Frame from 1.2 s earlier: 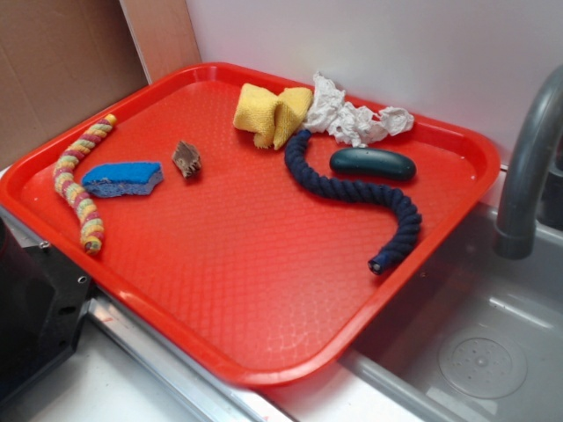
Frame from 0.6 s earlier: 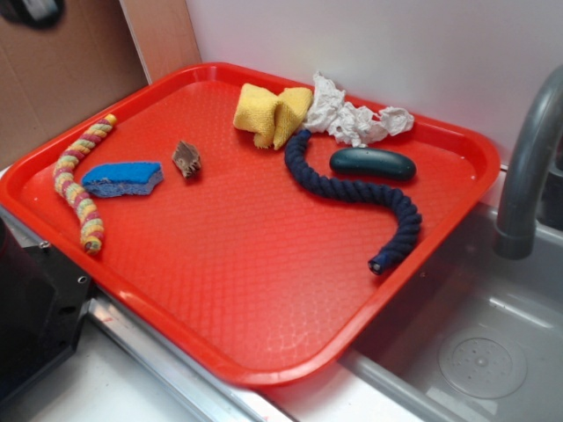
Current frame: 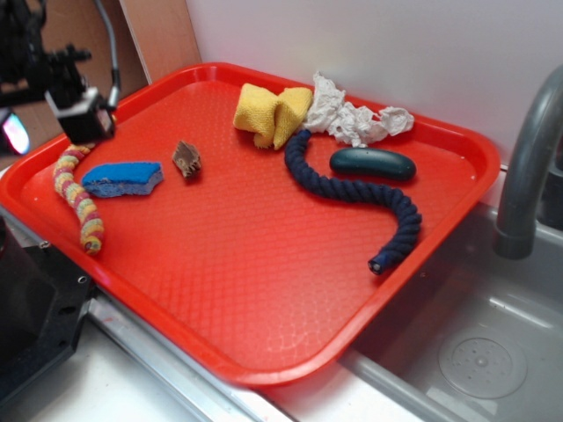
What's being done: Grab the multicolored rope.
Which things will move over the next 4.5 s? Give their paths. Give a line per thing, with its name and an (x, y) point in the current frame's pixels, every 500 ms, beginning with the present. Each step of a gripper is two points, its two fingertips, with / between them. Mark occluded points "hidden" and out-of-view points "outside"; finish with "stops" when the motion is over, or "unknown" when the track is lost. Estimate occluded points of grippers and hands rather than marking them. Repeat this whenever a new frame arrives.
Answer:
multicolored rope: (79, 183) (81, 183) (88, 183) (93, 183) (92, 183) (92, 183) (92, 183) (96, 184) (95, 159) (93, 134)
blue sponge: (123, 178) (125, 178) (135, 176) (142, 175) (142, 175) (142, 175) (142, 175) (145, 176) stops
black robot gripper: (12, 153)/(86, 141) (40, 195)/(100, 184) (55, 203)/(98, 197) (61, 197)/(88, 193) (53, 165)/(87, 162) (55, 158)/(100, 157) (72, 211)/(128, 218) (77, 221)/(117, 226) (78, 182)/(109, 187) (79, 141)/(103, 147)

